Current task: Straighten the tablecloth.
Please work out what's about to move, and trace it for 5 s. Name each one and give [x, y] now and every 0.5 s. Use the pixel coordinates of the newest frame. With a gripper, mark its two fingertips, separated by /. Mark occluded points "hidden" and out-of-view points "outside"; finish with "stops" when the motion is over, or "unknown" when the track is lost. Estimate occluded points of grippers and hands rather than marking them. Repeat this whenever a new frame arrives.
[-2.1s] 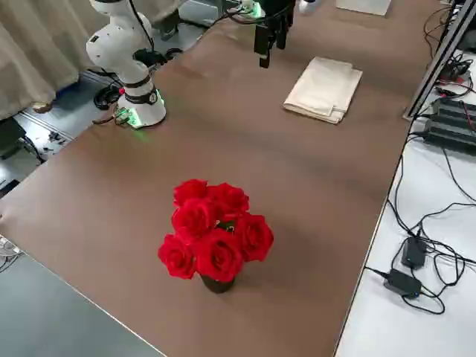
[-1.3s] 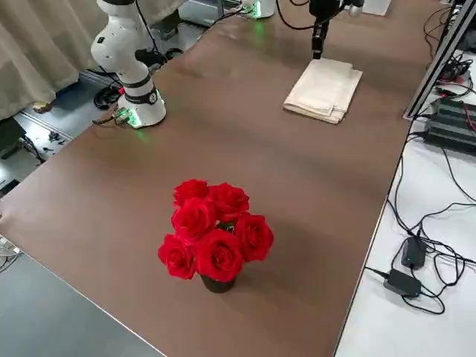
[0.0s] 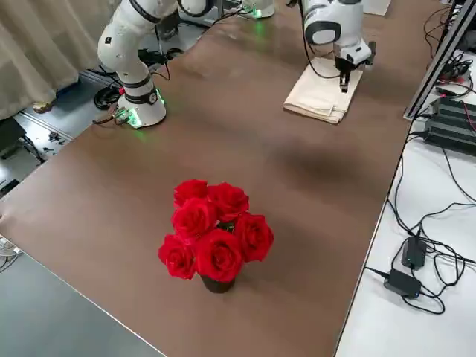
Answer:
robot's left gripper: outside [362, 12]/[372, 10] [352, 42]/[361, 40] [352, 58]/[360, 55] [348, 69]/[356, 66] [346, 72]/[354, 69] [342, 72]/[350, 69] [341, 69]/[348, 67] [336, 68]/[344, 65] [336, 66]/[344, 63] [332, 65]/[340, 62]
robot's right gripper: [345, 92]/[345, 91] [343, 107]/[343, 106] [340, 108]/[340, 108] [339, 113]/[339, 112] stops

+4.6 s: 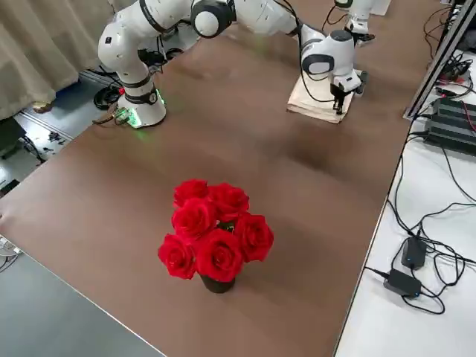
cream tablecloth: [324, 89] [324, 89] [324, 89] [324, 89] [324, 89] [323, 88] [322, 87] [318, 86] [311, 87] [304, 88] [300, 89]
robot's left gripper: [335, 66]/[342, 63] [332, 64]/[340, 61] [332, 62]/[340, 59] [335, 63]/[339, 61] [338, 62]/[338, 62] [331, 61]/[332, 61] [312, 55]/[312, 55] [295, 51]/[295, 51] [279, 51]/[280, 51] [269, 51]/[269, 51] [263, 48]/[273, 49]

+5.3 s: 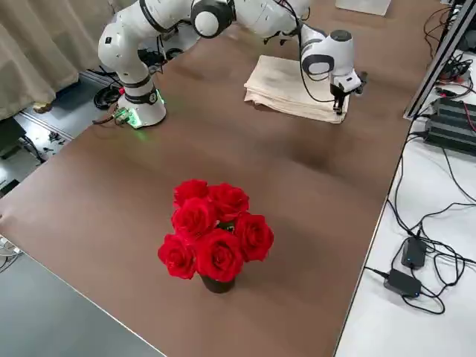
robot's left gripper: [266, 42]/[281, 43] [275, 39]/[290, 40] [300, 30]/[314, 30] [337, 8]/[348, 4] outside outside outside outside outside outside outside
robot's right gripper: [340, 114]/[340, 113] [339, 118]/[341, 112] [341, 121]/[344, 107] [331, 111]/[335, 97] [304, 104]/[312, 88] [283, 101]/[292, 84] [276, 102]/[286, 86] [274, 109]/[283, 94] [272, 109]/[282, 94] [273, 109]/[282, 93] [273, 102]/[281, 87]

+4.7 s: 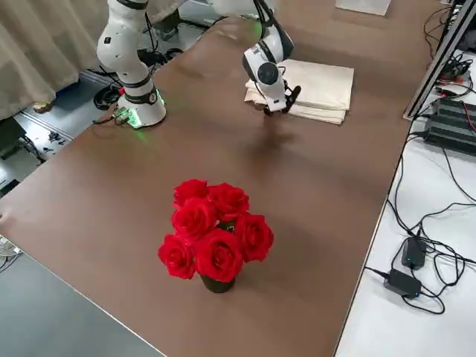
cream tablecloth: [300, 89] [302, 90] [304, 90] [306, 91] [299, 109] [292, 127] [284, 141] [273, 150] [269, 154] stops
robot's right gripper: [272, 108]/[281, 93] [274, 100]/[280, 89] [280, 93]/[280, 93] [283, 95]/[284, 95] [273, 103]/[273, 103] [257, 121]/[257, 120] [248, 132]/[249, 131] [246, 140]/[251, 125] [246, 142]/[253, 120] [247, 156]/[255, 134] [249, 170]/[257, 150]

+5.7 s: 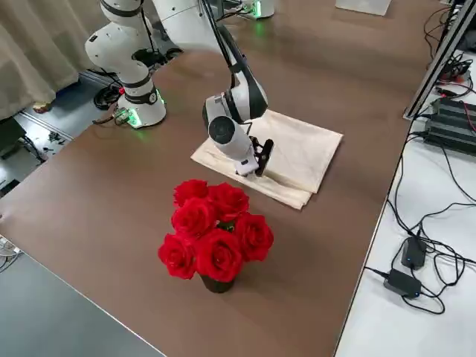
cream tablecloth: [269, 154] [269, 154] [269, 154] [269, 153] [270, 150] [271, 146] [273, 141] [284, 121] stops
robot's right gripper: [249, 171]/[255, 154] [253, 166]/[258, 149] [253, 164]/[257, 152] [254, 157]/[255, 155] [258, 144]/[258, 144] [274, 118]/[274, 118] [296, 75]/[296, 74] [310, 38]/[310, 36] [312, 48]/[316, 30] [317, 60]/[322, 40] [313, 71]/[318, 52]

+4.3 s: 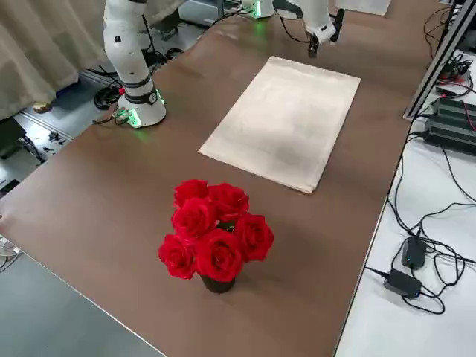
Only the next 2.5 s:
robot's right gripper: [313, 56]/[318, 36] [318, 64]/[323, 44] [302, 77]/[309, 59] [265, 78]/[279, 60] [255, 65]/[271, 48] [256, 61]/[273, 45]

